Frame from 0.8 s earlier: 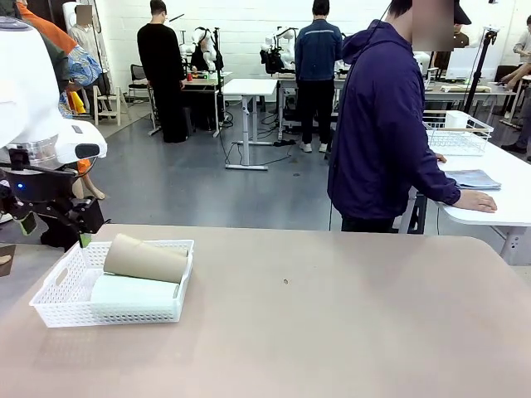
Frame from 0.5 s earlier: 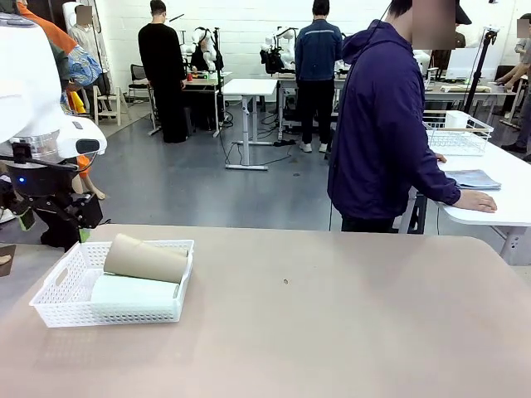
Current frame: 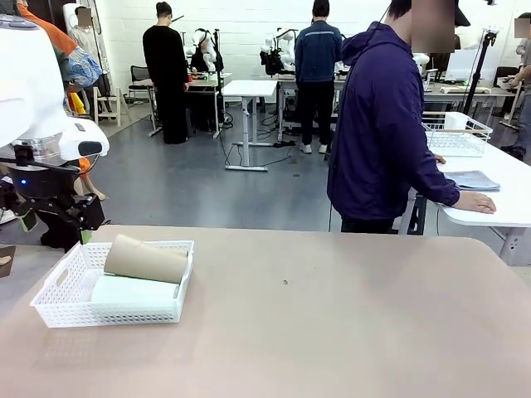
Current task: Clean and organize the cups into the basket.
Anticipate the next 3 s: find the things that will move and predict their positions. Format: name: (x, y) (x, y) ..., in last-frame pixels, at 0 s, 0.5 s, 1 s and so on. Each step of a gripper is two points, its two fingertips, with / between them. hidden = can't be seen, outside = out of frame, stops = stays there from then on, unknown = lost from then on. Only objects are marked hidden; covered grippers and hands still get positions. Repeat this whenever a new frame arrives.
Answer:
robot's left gripper: (83, 239)/(33, 227) (70, 236)/(22, 231) outside outside outside stops

